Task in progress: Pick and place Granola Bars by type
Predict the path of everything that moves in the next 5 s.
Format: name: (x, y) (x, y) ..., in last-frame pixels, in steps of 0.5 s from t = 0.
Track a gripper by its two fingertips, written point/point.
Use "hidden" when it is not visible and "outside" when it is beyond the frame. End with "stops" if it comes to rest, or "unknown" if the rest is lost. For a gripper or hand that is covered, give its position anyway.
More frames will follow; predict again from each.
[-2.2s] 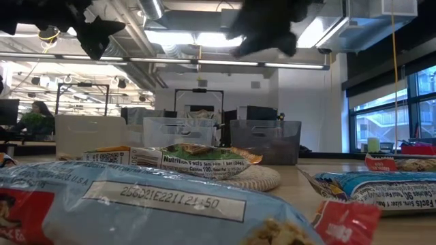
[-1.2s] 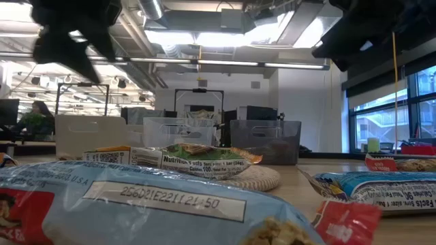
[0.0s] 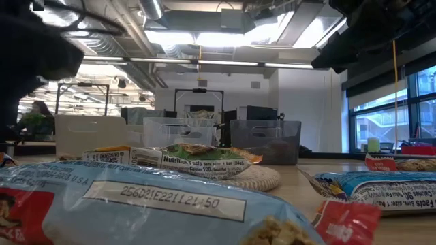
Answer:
blue and orange granola bar: (3, 161) (3, 161) (2, 162) (5, 160) (12, 94) (89, 59) (111, 77) hidden hidden hidden hidden
robot's left gripper: outside outside outside outside (39, 108)/(51, 106) (100, 62)/(108, 62) (121, 79)/(127, 79) (118, 113)/(125, 113) (114, 127)/(120, 127) (112, 127)/(122, 127) (157, 89)/(168, 84)
robot's right gripper: (321, 57)/(312, 66) (321, 57)/(312, 67) (321, 57)/(312, 67) (321, 57)/(312, 66) (321, 57)/(312, 66) (310, 59)/(305, 67) (303, 63)/(300, 70) (296, 68)/(296, 75) stops

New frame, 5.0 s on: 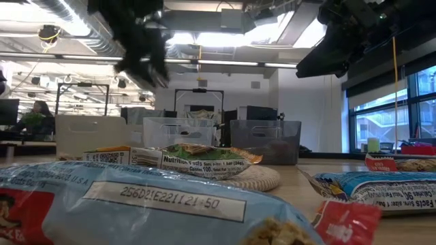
green granola bar: (168, 161) (168, 161) (168, 161) (168, 161) (163, 160) (145, 160) (155, 161) (161, 161) (158, 153) (148, 124) (133, 60)
robot's left gripper: (157, 89)/(168, 84) (191, 40)/(194, 24) (200, 66)/(203, 44) (199, 126)/(209, 116) (176, 153)/(183, 152) (153, 173)/(156, 175) (164, 172)/(171, 170) (166, 171)/(168, 171) (162, 173)/(162, 173) (168, 132)/(168, 128) (143, 62)/(147, 60)
robot's right gripper: (296, 70)/(296, 76) (297, 72)/(297, 78) (301, 78)/(301, 83) (307, 79)/(304, 86) (309, 82)/(306, 88) stops

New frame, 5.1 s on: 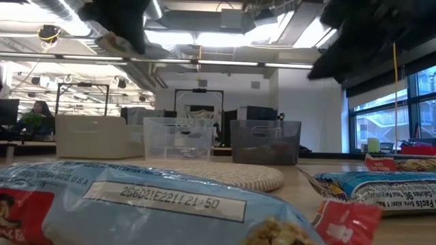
red chocolate chip granola bar: (413, 166) (413, 166) (413, 166) (413, 166) (413, 166) (413, 166) (413, 166) (413, 166) (413, 166) (401, 148) (381, 103)
robot's left gripper: (137, 56)/(142, 54) (109, 69)/(113, 70) (115, 119)/(120, 120) (118, 123)/(123, 123) (117, 123)/(127, 123) (159, 77)/(166, 68) (155, 82)/(163, 72) (155, 97)/(164, 90) (155, 103)/(164, 97) (156, 103)/(164, 97) (159, 100)/(168, 94)
robot's right gripper: (312, 71)/(308, 80) (299, 51)/(295, 62) (298, 51)/(296, 63) (298, 52)/(296, 64) (309, 46)/(306, 57) (353, 44)/(341, 54) (416, 100)/(392, 108) outside/(407, 150) outside outside (390, 120)/(383, 124)

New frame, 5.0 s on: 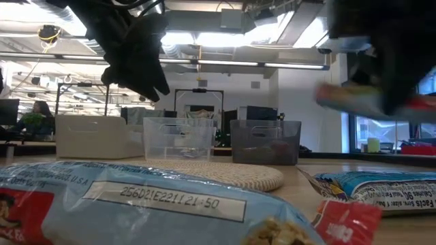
red chocolate chip granola bar: (381, 103) (339, 112) (297, 120) (270, 125) (266, 131) (263, 148) stops
bright blue granola bar: (388, 192) (388, 192) (388, 192) (388, 192) (388, 192) (388, 192) (388, 192) (388, 192) (388, 190) (388, 186) (361, 110)
robot's left gripper: (159, 100)/(168, 94) (168, 94)/(177, 86) (173, 90)/(183, 80) stops
robot's right gripper: (390, 120)/(383, 124) (284, 95)/(288, 98) (267, 103)/(271, 105) (260, 130)/(265, 131) (259, 130)/(263, 132) (252, 108)/(262, 113) (295, 31)/(280, 51) (414, 85)/(359, 104) outside/(411, 197) outside/(398, 213) (398, 131)/(377, 134)

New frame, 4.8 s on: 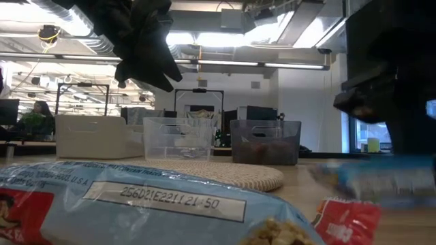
bright blue granola bar: (390, 180) (317, 5) hidden hidden hidden hidden hidden hidden (221, 8) (193, 82) (185, 111)
robot's left gripper: (173, 90)/(180, 81) (174, 89)/(184, 77) outside outside outside outside outside outside outside (197, 82)/(199, 80) (180, 102)/(182, 100)
robot's right gripper: outside/(407, 195) (313, 17)/(308, 27) outside outside outside outside outside outside outside outside/(278, 13) outside/(278, 16)

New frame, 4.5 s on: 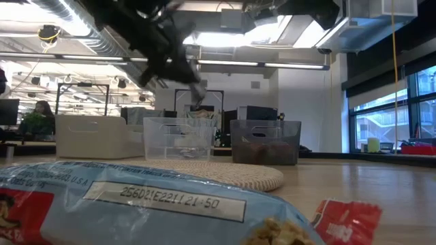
bright blue granola bar: (193, 82) (185, 111) (178, 133) (176, 144) (174, 148) stops
robot's left gripper: (197, 82)/(199, 80) (180, 102)/(182, 100) (180, 127)/(182, 126) (181, 127)/(184, 126) (179, 126)/(186, 123) (194, 54)/(198, 45) (179, 12)/outside (161, 22)/(160, 7) (145, 22)/(142, 7) (142, 20)/(138, 4) (140, 24)/(136, 8)
robot's right gripper: outside/(278, 13) outside/(278, 16) outside/(277, 18) outside/(278, 21) outside/(279, 21) outside/(278, 20) outside/(255, 21) outside/(221, 8) outside/(186, 66) outside/(160, 69) (133, 43)/(161, 101)

